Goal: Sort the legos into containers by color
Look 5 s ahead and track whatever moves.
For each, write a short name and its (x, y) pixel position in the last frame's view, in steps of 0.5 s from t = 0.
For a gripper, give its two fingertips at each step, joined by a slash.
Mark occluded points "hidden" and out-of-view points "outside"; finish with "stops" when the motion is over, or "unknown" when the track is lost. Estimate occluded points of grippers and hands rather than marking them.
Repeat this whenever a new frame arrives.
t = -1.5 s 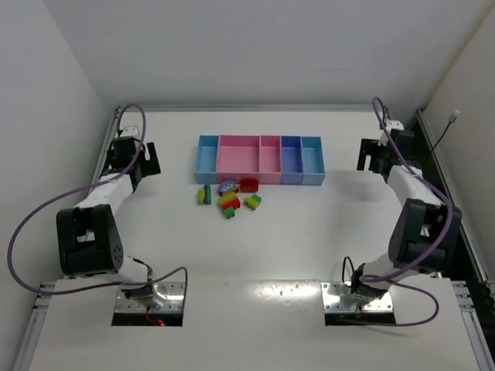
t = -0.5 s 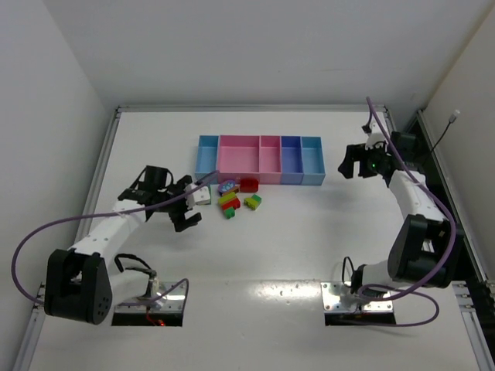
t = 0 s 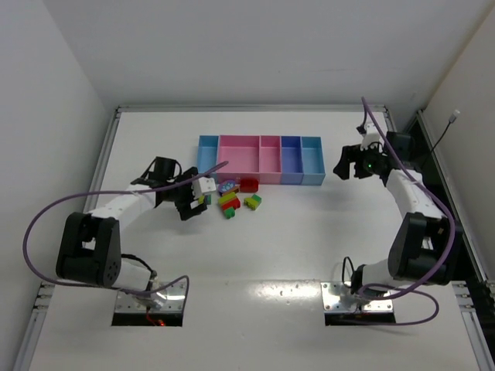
flat lime brick: (201, 196) hidden hidden hidden (202, 189) (202, 189) hidden (222, 191) hidden hidden hidden
long green brick: (209, 194) (209, 194) (209, 194) (210, 193) (210, 192) (210, 192) (209, 194) (221, 192) (233, 182) (239, 170) (241, 168)
robot's left gripper: (195, 189)/(201, 213) (199, 183)/(203, 206) (201, 188)/(203, 207) (200, 190)/(202, 211) (201, 183)/(205, 203) (205, 188)/(209, 205) (203, 193)/(206, 204) (213, 184)/(218, 199) (225, 169)/(233, 183) (230, 163)/(238, 176) (232, 164)/(239, 178)
robot's right gripper: (334, 170)/(353, 166) (333, 167)/(351, 163) (333, 169)/(350, 165) (332, 170)/(349, 166) (332, 170)/(349, 166) (332, 171)/(349, 167) (331, 170)/(346, 166) (283, 162)/(293, 162) (250, 164)/(258, 163) (237, 164)/(244, 163) (235, 166)/(241, 165)

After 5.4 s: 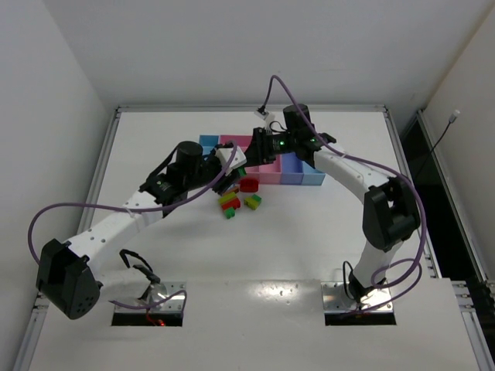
flat lime brick: hidden hidden hidden (213, 154) hidden (210, 161) (208, 169) stops
long green brick: (241, 168) (259, 155) (273, 145) (278, 144) (280, 146) (281, 146) (279, 147) (265, 151) (256, 158) (255, 156) (255, 153)
thin purple brick: hidden hidden (269, 146) (275, 145) (276, 146) (277, 147) (275, 148) (262, 152) (253, 160) (252, 158) (251, 156)
robot's left gripper: (231, 164)/(239, 177) (230, 165)/(238, 178) (216, 168)/(225, 179) (200, 154)/(212, 156) (197, 148)/(209, 149) (199, 152)/(211, 154) (197, 153)/(218, 157) (224, 147)/(229, 151) (236, 140)/(237, 143) (245, 148)/(244, 151) (249, 151)/(248, 154)
robot's right gripper: (237, 165)/(240, 165) (248, 159)/(251, 158) (274, 144)/(278, 143) (277, 143)/(281, 143) (277, 146)/(281, 145) (279, 145)/(283, 145) (278, 146)/(282, 146) (266, 148)/(266, 149) (254, 158)/(254, 159) (254, 156)/(253, 156) (252, 154)/(251, 154)

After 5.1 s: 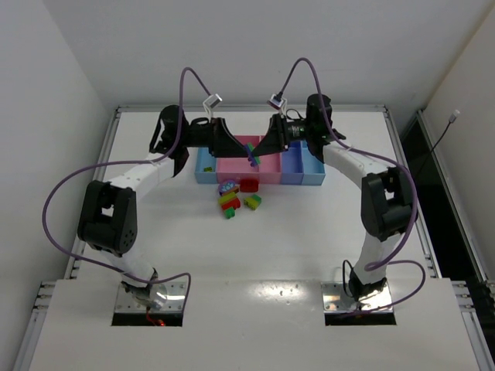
long green brick: (254, 153) (254, 153) (254, 153) (258, 151) (269, 143) (296, 141) (308, 151) (306, 151) (310, 149) (315, 143) (316, 148)
thin purple brick: (251, 155) (251, 155) (251, 155) (252, 158) (248, 166) (249, 155) (263, 147) (252, 145) (250, 140) (267, 133) (273, 139)
robot's left gripper: (249, 152)/(249, 154) (250, 152)/(250, 153) (250, 153)/(250, 153) (250, 156)/(250, 157) (247, 166)/(248, 167) (248, 146)/(253, 149) (265, 140)/(271, 143) (250, 143)/(256, 145) (243, 135)/(249, 138) (266, 126)/(271, 130) (269, 126)/(275, 129)
robot's right gripper: (252, 154)/(251, 154) (251, 154)/(250, 154) (252, 152)/(252, 152) (256, 149)/(256, 150) (265, 142)/(266, 143) (294, 142)/(299, 142) (309, 149)/(315, 150) (304, 149)/(310, 149) (307, 150)/(313, 148) (312, 143)/(318, 143) (311, 147)/(323, 147)

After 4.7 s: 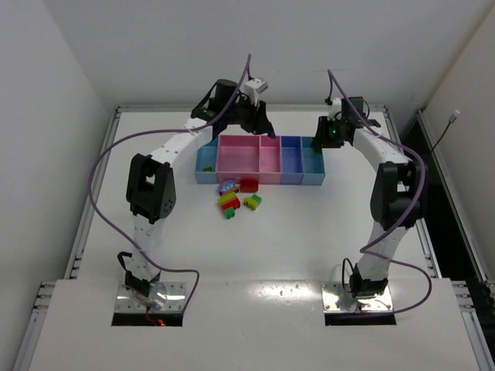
long green brick: (316, 145) (315, 151) (314, 156) (312, 162) (312, 162) hidden hidden hidden hidden hidden hidden
thin purple brick: (270, 132) (277, 145) (284, 157) (290, 169) (290, 169) hidden hidden hidden hidden hidden hidden
robot's left gripper: (268, 126)/(273, 129) (271, 127)/(277, 131) (289, 144)/(294, 148) (286, 147)/(296, 156) (267, 134)/(273, 145) (203, 143)/(216, 150) (194, 136)/(208, 143) (196, 138)/(210, 144) (196, 139)/(209, 144) (198, 142)/(211, 146) (199, 143)/(212, 147)
robot's right gripper: (313, 146)/(320, 146) (309, 147)/(324, 147) (324, 131)/(344, 132) (328, 137)/(349, 138) (308, 153)/(323, 148) (265, 196)/(268, 185) (258, 203)/(258, 193) (250, 189)/(252, 176) (248, 193)/(249, 177) (247, 194)/(248, 177) (249, 190)/(249, 186)

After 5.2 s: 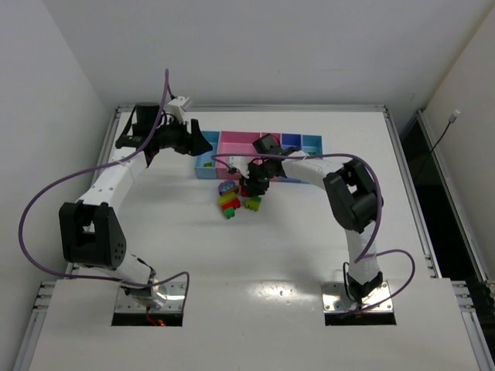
rounded red brick: (248, 189) (227, 144) (236, 153) (245, 157) stops
robot's left gripper: (200, 143)/(212, 147) (176, 141)/(192, 140) (171, 138)/(190, 136) (176, 140)/(195, 140) (182, 151)/(200, 154) (184, 154)/(201, 158) stops
robot's right gripper: (249, 193)/(249, 187) (230, 149)/(233, 142) (234, 157)/(239, 152) (234, 159)/(244, 148) (260, 165)/(262, 152) (276, 207)/(266, 189) (263, 205)/(248, 193) (269, 207)/(255, 197) (267, 209)/(253, 198) (260, 209)/(247, 199) (261, 214)/(250, 206)

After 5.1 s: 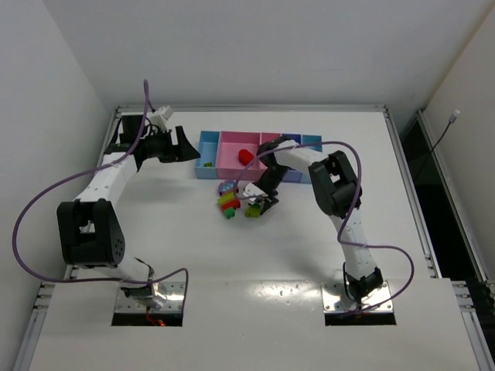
chunky lime brick: (252, 212) (255, 216) (250, 197) (248, 167) (242, 167) (240, 168) (238, 168) (233, 167) (218, 157) (204, 146) (207, 150)
small green brick: (256, 206) (260, 210) hidden hidden (248, 170) (247, 171) (245, 171) (248, 173) (265, 172) (283, 168) hidden
robot's left gripper: (184, 156)/(199, 155) (186, 157)/(200, 155) (198, 176)/(211, 178) (224, 181)/(235, 185) (231, 160)/(241, 163) (234, 162)/(242, 163) (236, 162)/(240, 162) (235, 162)/(239, 162) (214, 157)/(219, 157) (197, 137)/(205, 137) (202, 145)/(209, 146)
robot's right gripper: (261, 215)/(250, 207) (263, 216)/(255, 210) (260, 202)/(254, 194) (252, 174)/(256, 165) (245, 176)/(250, 167) (243, 177)/(247, 168) (241, 177)/(245, 169) (242, 177)/(246, 169) (259, 176)/(264, 167) (283, 171)/(290, 164) (299, 162)/(306, 157)

